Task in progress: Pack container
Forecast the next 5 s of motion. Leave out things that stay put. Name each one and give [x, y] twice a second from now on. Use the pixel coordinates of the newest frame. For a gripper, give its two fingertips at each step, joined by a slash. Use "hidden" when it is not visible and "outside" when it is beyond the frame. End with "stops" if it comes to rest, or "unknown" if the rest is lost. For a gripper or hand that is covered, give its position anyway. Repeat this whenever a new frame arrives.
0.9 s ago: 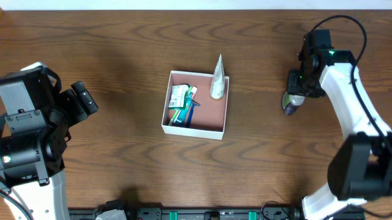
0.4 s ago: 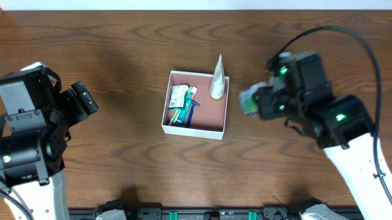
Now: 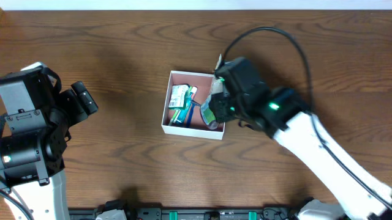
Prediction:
clear pump bottle with dark liquid: [212, 111] [213, 106] [213, 103] stops
robot's left gripper: [43, 109]/[82, 92] [43, 109]/[82, 92] [43, 109]/[82, 92] [43, 109]/[82, 92] [43, 109]/[82, 92] [43, 109]/[82, 92] [43, 109]/[82, 92] [43, 109]/[82, 92] [43, 109]/[82, 92] [43, 109]/[82, 92] [46, 116]/[86, 100]
robot's right gripper: [213, 105]/[225, 102] [210, 101]/[221, 100] [204, 99]/[226, 99] [217, 86]/[252, 86] [270, 74]/[309, 77] [275, 86]/[315, 88] [310, 108]/[343, 121] [304, 137]/[334, 150] [301, 140]/[330, 152] stops

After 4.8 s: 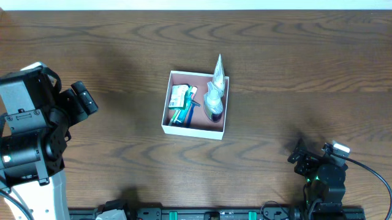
robot's left gripper: [43, 109]/[82, 92] [66, 142]/[103, 129] [93, 162]/[124, 152] [99, 161]/[129, 153] stops

